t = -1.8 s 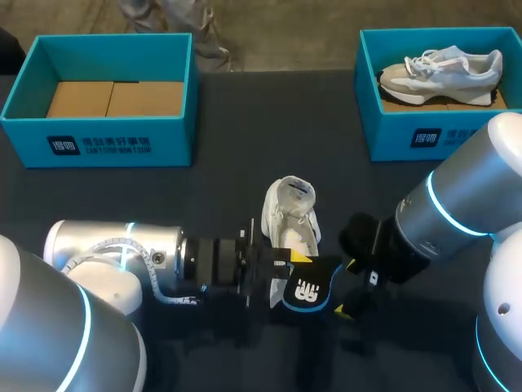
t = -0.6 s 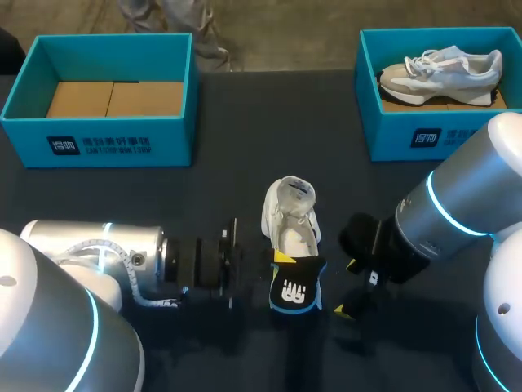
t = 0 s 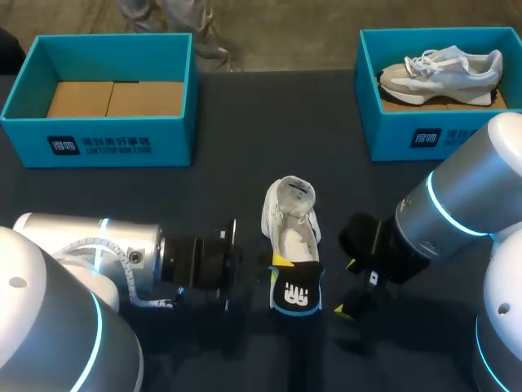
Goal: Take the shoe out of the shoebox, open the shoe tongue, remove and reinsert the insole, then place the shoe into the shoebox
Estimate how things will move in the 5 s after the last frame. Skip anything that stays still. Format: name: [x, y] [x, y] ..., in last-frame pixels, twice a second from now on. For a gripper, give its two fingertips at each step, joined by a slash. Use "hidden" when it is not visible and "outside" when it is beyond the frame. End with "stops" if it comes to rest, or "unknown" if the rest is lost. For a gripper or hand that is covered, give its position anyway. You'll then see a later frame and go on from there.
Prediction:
black insole with blue edge: [296, 287] [296, 289] [295, 286] [296, 281] [297, 275] [299, 270] [299, 268] [299, 266] [298, 263] [296, 259] [297, 257]
robot's left gripper: [292, 268]/[292, 271] [292, 268]/[292, 271] [292, 265]/[291, 268] [292, 262]/[292, 265] [295, 260]/[295, 263] [295, 255]/[295, 258] [294, 255]/[294, 258] [294, 254]/[294, 257] [294, 254]/[294, 257] [290, 250]/[290, 253] [291, 250]/[291, 253]

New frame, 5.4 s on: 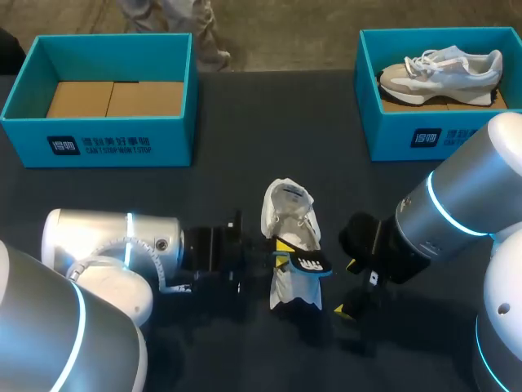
black insole with blue edge: [301, 261] [303, 272] [306, 277] [308, 274] [308, 268] [304, 264] [301, 260] stops
robot's left gripper: [292, 253]/[292, 256] [293, 248]/[293, 262] [296, 251]/[295, 264] [301, 251]/[300, 266] [301, 249]/[301, 260] [307, 251]/[306, 262] [305, 255]/[305, 259] [297, 254]/[297, 257] [300, 252]/[300, 256] [306, 251]/[306, 262] [310, 248]/[310, 260]

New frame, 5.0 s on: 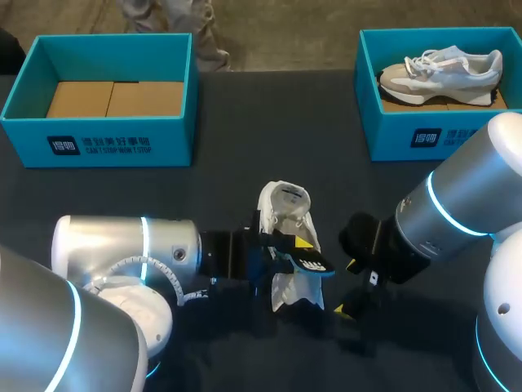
black insole with blue edge: [303, 258] [299, 253] [296, 249] [295, 247] [297, 250] [296, 248] [293, 244] [293, 242] [294, 247] stops
robot's left gripper: [310, 248]/[310, 260] [312, 255]/[312, 258] [302, 251]/[302, 254] [305, 249]/[305, 256] [307, 246]/[306, 262] [306, 253]/[306, 258] [299, 252]/[299, 255] [300, 249]/[300, 252] [295, 243]/[294, 261] [296, 249]/[295, 265] [303, 249]/[302, 262]

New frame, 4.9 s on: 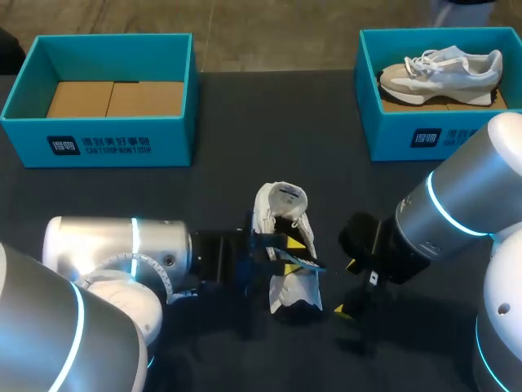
robot's left gripper: [303, 248]/[301, 262] [301, 256]/[301, 259] [295, 253]/[295, 255] [302, 247]/[300, 262] [302, 257]/[301, 262] [296, 258]/[296, 261] [299, 251]/[298, 254] [303, 254]/[302, 263] [298, 262]/[297, 266] [298, 256]/[298, 259] [304, 252]/[302, 261]

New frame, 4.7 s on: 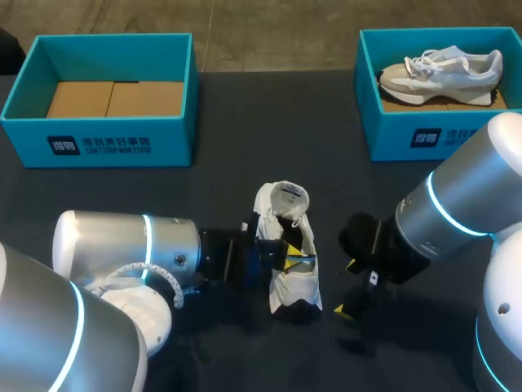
robot's left gripper: [300, 254]/[299, 257] [303, 251]/[301, 262] [296, 256]/[295, 263] [297, 258]/[297, 260] [298, 256]/[298, 258] [298, 247]/[294, 264] [282, 247]/[276, 263] [263, 244]/[256, 255] [236, 237]/[235, 238] [230, 241]/[229, 242] [232, 249]/[231, 249]
robot's right gripper: [341, 313]/[351, 274] [341, 313]/[351, 274] [341, 313]/[351, 274] [341, 313]/[351, 274] [341, 313]/[351, 274] [341, 313]/[351, 274] [341, 313]/[351, 274] [341, 313]/[351, 274] [341, 313]/[351, 274] [345, 312]/[355, 274] [377, 285]/[381, 247]

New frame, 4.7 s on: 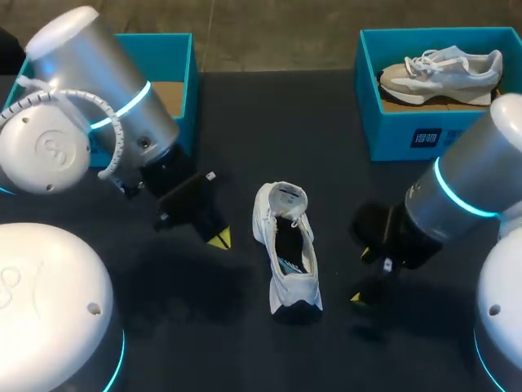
robot's left gripper: [227, 245]/[226, 245] [241, 250]/[240, 251] [251, 248]/[250, 248] [266, 245]/[265, 245] [277, 259]/[276, 259] [279, 264]/[278, 264] [283, 270]/[282, 270] [282, 266]/[281, 266] [281, 272]/[280, 272] [281, 280]/[281, 280] [288, 274]/[287, 274]
robot's right gripper: [357, 302]/[365, 264] [394, 280]/[394, 242] [411, 275]/[409, 237] [436, 272]/[429, 235] stops

